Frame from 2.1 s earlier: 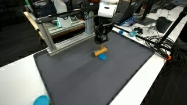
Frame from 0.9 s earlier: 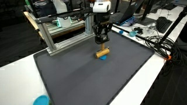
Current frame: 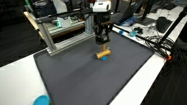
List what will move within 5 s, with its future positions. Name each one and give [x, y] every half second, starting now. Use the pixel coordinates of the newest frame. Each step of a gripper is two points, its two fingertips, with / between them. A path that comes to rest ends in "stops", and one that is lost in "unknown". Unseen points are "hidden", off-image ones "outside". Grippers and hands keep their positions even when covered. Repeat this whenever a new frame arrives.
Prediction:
wooden roller with handle: [103, 51] [104, 52] [104, 52] [107, 50] [108, 47] [104, 37] [102, 39] [101, 40] [104, 40] [99, 38] [101, 43]
gripper: [101, 41]/[106, 39] [102, 41]/[107, 39] [103, 40]/[108, 39] [102, 46]/[109, 45] [105, 30]/[111, 29] [103, 22]/[106, 20] [102, 24]/[103, 21] [104, 27]/[104, 24] [107, 24]/[104, 21] [103, 24]/[99, 21] [104, 29]/[100, 26]

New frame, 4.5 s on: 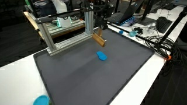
wooden roller with handle: [99, 38] [100, 43] [102, 48] [103, 53] [103, 53] [103, 53] [104, 53] [105, 51] [108, 46] [108, 41] [105, 37]
gripper: [103, 24]/[98, 20] [104, 29]/[100, 25] [106, 37]/[101, 33] [107, 43]/[102, 40] [107, 43]/[102, 40] [108, 43]/[103, 40] [108, 44]/[103, 41] [104, 46]/[98, 44] [107, 43]/[102, 41] [109, 33]/[104, 30] [109, 26]/[104, 23]

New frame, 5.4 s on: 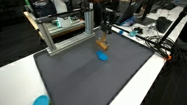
wooden roller with handle: [103, 43] [103, 45] [103, 48] [103, 50] [103, 51] [103, 51] [102, 52] [101, 52] [100, 52] [101, 48] [107, 28]
gripper: [108, 30]/[104, 27] [108, 33]/[104, 30] [109, 36]/[105, 34] [110, 40]/[106, 37] [111, 41]/[107, 37] [110, 41]/[107, 38] [109, 41]/[106, 38] [108, 42]/[105, 39] [105, 43]/[103, 40] [105, 38]/[103, 34] [112, 2]/[109, 1]

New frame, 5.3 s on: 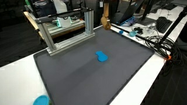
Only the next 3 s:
wooden roller with handle: [106, 19] [98, 29] [96, 24] [94, 24] [87, 18] [85, 18] [82, 21]
gripper: outside [94, 15]/[96, 12] [92, 12]/[95, 10] [90, 10]/[94, 8] [82, 2]/[87, 2] [81, 2]/[86, 2] [78, 7]/[83, 6]

